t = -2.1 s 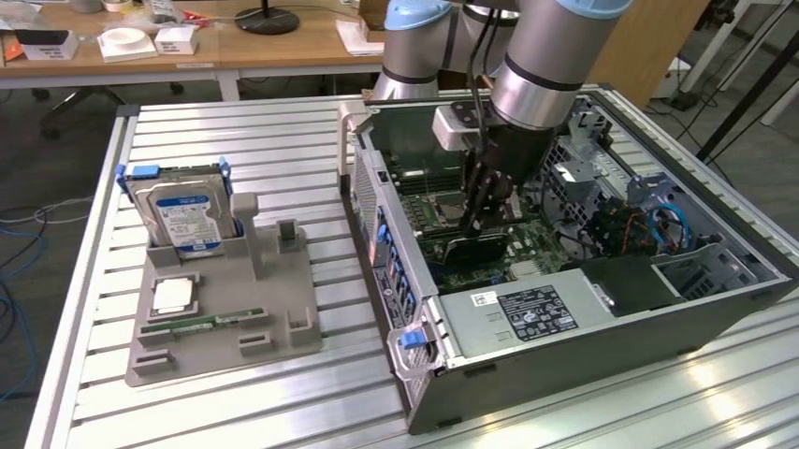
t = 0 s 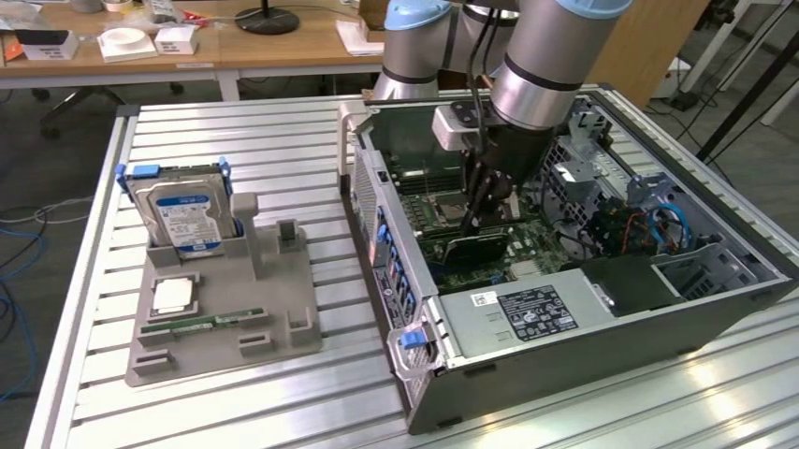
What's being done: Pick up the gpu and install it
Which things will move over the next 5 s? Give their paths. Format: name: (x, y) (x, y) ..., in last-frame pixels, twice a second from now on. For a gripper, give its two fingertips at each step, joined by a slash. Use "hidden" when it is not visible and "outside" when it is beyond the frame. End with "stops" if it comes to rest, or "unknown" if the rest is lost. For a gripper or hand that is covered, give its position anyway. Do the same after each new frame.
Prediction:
gripper: (468, 232)/(468, 233) (470, 232)/(470, 232) (470, 235)/(470, 235) (469, 237)/(469, 237) (468, 239)/(469, 239) (469, 236)/(469, 237) (469, 230)/(469, 230) (459, 229)/(459, 230) (442, 231)/(443, 232) (429, 231)/(429, 231) (416, 232)/(417, 232)

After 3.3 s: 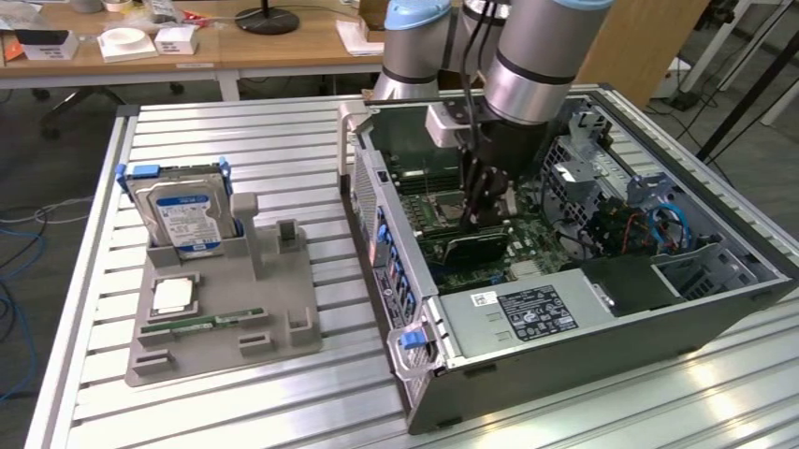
gripper: (464, 229)/(464, 229) (449, 230)/(449, 231) (433, 232)/(434, 232) (421, 231)/(421, 231) (412, 232)/(412, 233) stops

